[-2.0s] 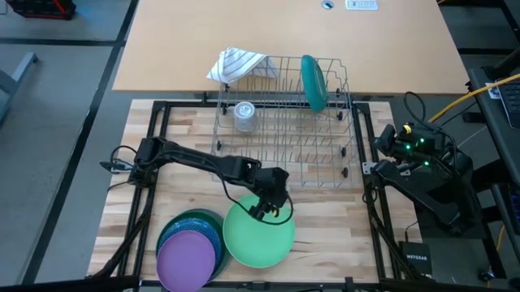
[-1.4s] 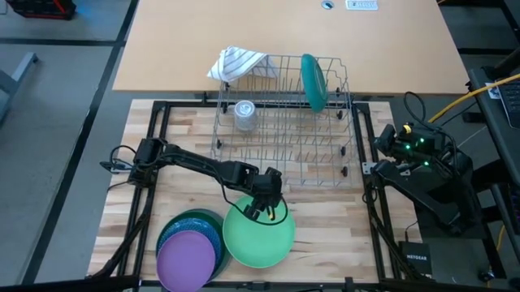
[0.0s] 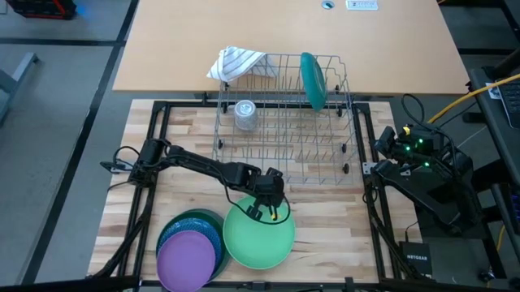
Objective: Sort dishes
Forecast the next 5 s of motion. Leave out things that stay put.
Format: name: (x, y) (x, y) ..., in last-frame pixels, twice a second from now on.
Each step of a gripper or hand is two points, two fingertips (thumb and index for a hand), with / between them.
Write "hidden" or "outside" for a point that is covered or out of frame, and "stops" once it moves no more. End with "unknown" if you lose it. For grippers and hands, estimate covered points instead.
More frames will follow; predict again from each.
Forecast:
light green plate: (259, 232) (270, 230) (272, 232) (273, 231) (286, 195) (293, 135) (286, 109) (279, 119) (275, 131) (269, 137) (265, 142)
robot's left gripper: (276, 198)/(275, 199) (284, 196)/(284, 196) (288, 195)/(288, 195) (284, 197)/(284, 197) (286, 155)/(286, 155) (277, 98)/(277, 98) (266, 70)/(266, 70) (264, 85)/(264, 85) (265, 93)/(265, 93) (250, 105)/(250, 105) (247, 114)/(247, 114)
robot's right gripper: (370, 142)/(370, 142) (370, 142)/(370, 142) (370, 142)/(370, 142) (370, 144)/(370, 144) (370, 144)/(370, 144) (370, 144)/(370, 144) (364, 133)/(364, 133) (361, 132)/(361, 132) (340, 116)/(339, 112) (326, 125)/(324, 117) (310, 140)/(309, 130)

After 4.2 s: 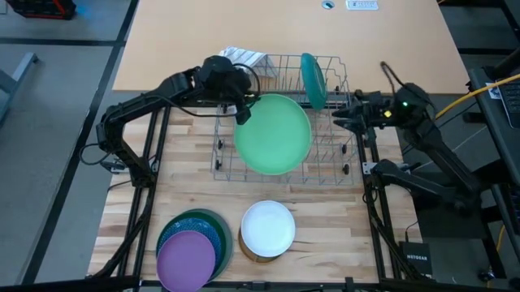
light green plate: (272, 134) (268, 139) (263, 145) (258, 150) (255, 154) (255, 155) (260, 153) (264, 155) (265, 156) stops
robot's left gripper: (259, 98)/(259, 98) (247, 110)/(247, 110) (246, 118)/(246, 118) (241, 122)/(241, 122) (239, 124)/(239, 124) (239, 125)/(239, 125) (249, 113)/(250, 117) (259, 86)/(259, 95) (256, 114)/(253, 123) (254, 135)/(250, 144) (252, 140)/(247, 148)
robot's right gripper: (333, 121)/(331, 114) (321, 136)/(318, 127) (304, 140)/(304, 131) (300, 147)/(300, 138) (291, 154)/(290, 146) (285, 164)/(285, 164) (287, 173)/(287, 173) (289, 176)/(288, 175) (290, 178)/(290, 178) stops

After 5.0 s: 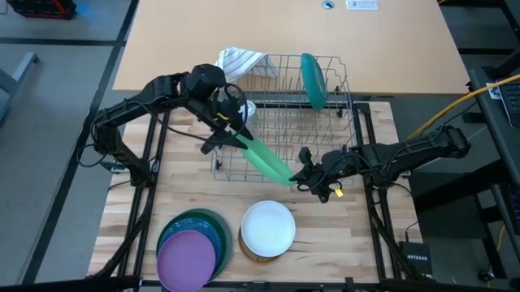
light green plate: (266, 159) (264, 163) (262, 167) (262, 161) (264, 145) (270, 119) (266, 98) (262, 76) (272, 64) (287, 54) (255, 49)
robot's left gripper: (252, 140)/(247, 148) (247, 144)/(243, 152) (243, 163)/(239, 168) (241, 170)/(241, 170) (245, 155)/(245, 155) (253, 119)/(253, 119) (259, 100)/(259, 100) (267, 81)/(268, 81) (294, 61)/(294, 61) (287, 46)/(287, 46) (243, 45)/(243, 45)
robot's right gripper: (290, 181)/(290, 181) (289, 182)/(289, 182) (289, 183)/(289, 182) (288, 180)/(287, 175) (285, 160)/(286, 151) (300, 134)/(304, 125) (322, 113)/(329, 102) (331, 101)/(340, 92) (337, 93)/(347, 85) (345, 90)/(355, 83) (342, 95)/(351, 87)

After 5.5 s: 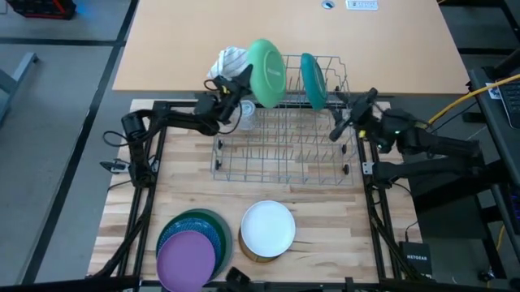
light green plate: (266, 73) (277, 75) (286, 79) (285, 83) (290, 78) (294, 73) (292, 74) (288, 76) stops
human hand: outside outside outside outside outside outside outside (265, 281)/(284, 275) (262, 282)/(284, 279) (258, 282)/(279, 279) (240, 276)/(262, 273)
robot's left gripper: (253, 66)/(253, 66) (271, 66)/(271, 66) (274, 67)/(274, 67) (274, 69)/(274, 69) (280, 68)/(280, 68) (290, 59)/(290, 59) (284, 58)/(284, 58) (277, 62)/(279, 61) (278, 64)/(283, 62) (280, 64)/(285, 63) (275, 60)/(279, 60)

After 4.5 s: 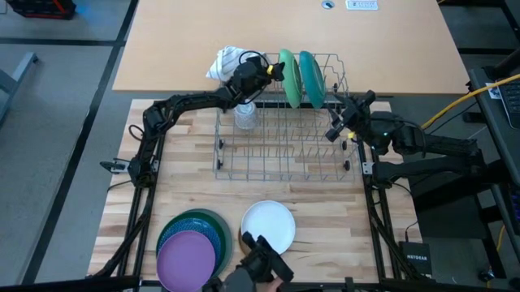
human hand: (258, 282)/(279, 279) (240, 276)/(262, 273) outside outside outside outside outside outside outside outside outside
robot's left gripper: (280, 64)/(285, 63) (275, 60)/(279, 60) (283, 79)/(282, 82) (280, 121)/(277, 128) (271, 165)/(271, 174) (278, 208)/(278, 218) (287, 242)/(288, 251) (282, 249)/(284, 259) (287, 249)/(289, 258) (282, 243)/(284, 253) (275, 248)/(275, 259)
robot's right gripper: (327, 104)/(335, 95) (327, 106)/(335, 97) (324, 111)/(331, 102) (316, 130)/(320, 121) (316, 155)/(317, 146) (321, 171)/(321, 163) (322, 175)/(321, 168) stops

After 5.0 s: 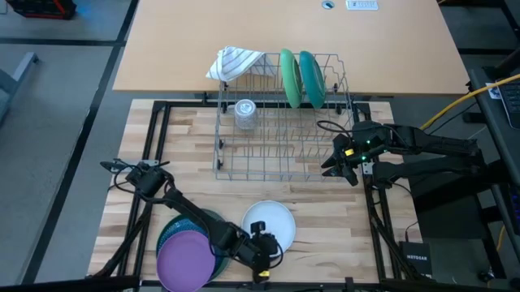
white plate: (268, 229) (268, 229) (267, 229) (266, 230) (268, 230) (271, 227) (277, 221) (282, 215) (274, 176) (281, 145) (281, 133)
robot's left gripper: (275, 248)/(275, 259) (271, 250)/(271, 260) (269, 251)/(269, 261) (269, 253)/(269, 258) (271, 256)/(271, 256) (274, 254)/(274, 254) (283, 245)/(283, 245) (292, 241)/(292, 241) (283, 197)/(284, 197) (293, 157)/(293, 157) (293, 136)/(293, 136)
robot's right gripper: (323, 175)/(322, 168) (323, 175)/(322, 168) (323, 175)/(322, 168) (323, 175)/(322, 168) (323, 175)/(322, 168) (323, 175)/(322, 167) (319, 167)/(319, 159) (322, 162)/(321, 154) (333, 147)/(333, 137) (329, 141)/(330, 132) (329, 143)/(330, 134)

